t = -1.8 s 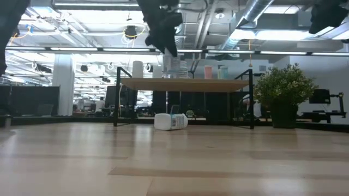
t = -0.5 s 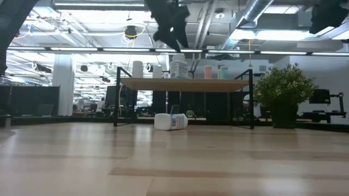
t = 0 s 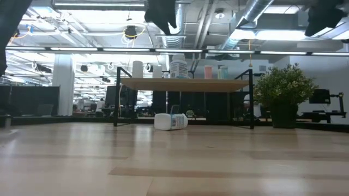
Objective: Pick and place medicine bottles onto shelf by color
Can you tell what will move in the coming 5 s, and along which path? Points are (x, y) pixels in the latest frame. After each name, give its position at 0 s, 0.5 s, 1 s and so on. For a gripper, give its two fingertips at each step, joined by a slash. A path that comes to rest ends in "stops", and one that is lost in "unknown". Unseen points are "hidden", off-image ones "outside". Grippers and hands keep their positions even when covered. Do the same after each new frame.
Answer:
robot's left gripper: (170, 35)/(176, 29) (158, 40)/(162, 41) (159, 52)/(159, 52) (166, 55)/(166, 55) (167, 66)/(167, 66) (164, 70)/(164, 70) (158, 71)/(158, 71) (166, 66)/(166, 66) (163, 67)/(163, 67) (157, 68)/(157, 68) (158, 67)/(158, 67)
robot's right gripper: (314, 18)/(308, 36) (293, 34)/(293, 48) (274, 34)/(279, 48) (266, 37)/(274, 50) stops

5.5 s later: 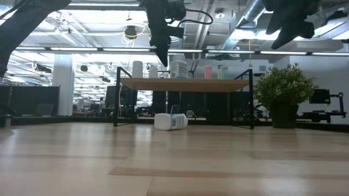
robot's left gripper: (166, 67)/(166, 67) (169, 68)/(169, 68) (166, 73)/(166, 73) (156, 75)/(156, 75) (158, 75)/(158, 75) (162, 74)/(162, 74) (164, 76)/(164, 76) (160, 76)/(160, 76) (157, 76)/(157, 76) (156, 77)/(156, 77) (164, 63)/(164, 63)

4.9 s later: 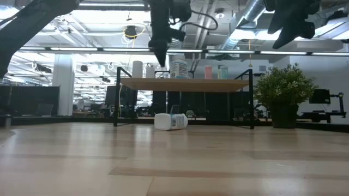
robot's left gripper: (163, 68)/(163, 68) (168, 45)/(168, 45) (175, 53)/(175, 53) (178, 62)/(178, 62) (174, 65)/(174, 65) (172, 65)/(172, 65) (163, 28)/(163, 28) (121, 34)/(121, 34) (81, 59)/(78, 56) (101, 87)/(116, 79) (153, 95)/(171, 89)
robot's right gripper: (269, 34)/(275, 49) (269, 35)/(275, 49) (271, 37)/(277, 50) (272, 37)/(277, 51) (272, 37)/(277, 50) (272, 37)/(277, 50) (250, 31)/(249, 44) (239, 58)/(243, 67) (245, 33)/(249, 46) (255, 31)/(258, 44) (258, 34)/(260, 47)

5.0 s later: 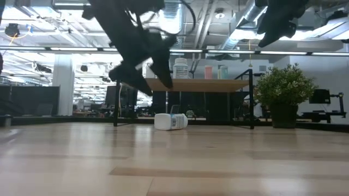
large white medicine bottle: (171, 121) (171, 121) (173, 122) (173, 122) (174, 122) (182, 117) (193, 110) (202, 64) (209, 10) hidden hidden
robot's left gripper: (153, 95)/(171, 89) (162, 106)/(179, 106) (160, 121)/(178, 122) (160, 120)/(180, 119) (161, 118)/(180, 118) (167, 122)/(181, 120) (179, 115)/(193, 111) (192, 67)/(205, 62) (202, 13)/outside outside outside
robot's right gripper: (258, 34)/(260, 47) (262, 38)/(264, 49) (262, 38)/(264, 50) (264, 37)/(265, 49) (264, 37)/(265, 49) (264, 37)/(265, 49) (265, 36)/(266, 49) (264, 34)/(263, 47) outside/(242, 9) outside outside

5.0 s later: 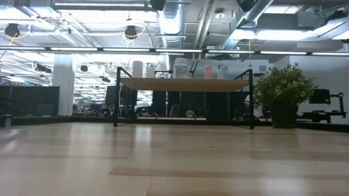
large white medicine bottle: hidden hidden hidden hidden hidden (192, 26) (184, 47) (180, 61) (185, 63) (189, 65) (191, 66)
robot's left gripper: outside outside outside outside outside (134, 18)/(140, 2) (104, 40)/(104, 38) (99, 42)/(98, 42) (100, 42)/(97, 43) (100, 42)/(97, 43) (101, 44)/(99, 45)
robot's right gripper: outside outside outside outside outside (192, 18)/(195, 26) (178, 47)/(184, 52) (181, 50)/(188, 53) (186, 54)/(193, 57) (188, 56)/(195, 58) (187, 56)/(196, 60)

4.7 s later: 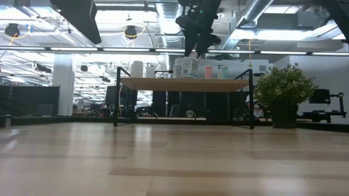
robot's right gripper: (187, 56)/(195, 59) (185, 53)/(194, 56) (199, 38)/(205, 41) (222, 26)/(224, 28) (230, 46)/(233, 48) (201, 61)/(204, 61) (199, 62)/(201, 62) (192, 60)/(194, 60) (188, 54)/(189, 55) (201, 57)/(202, 57) (201, 62)/(201, 62)

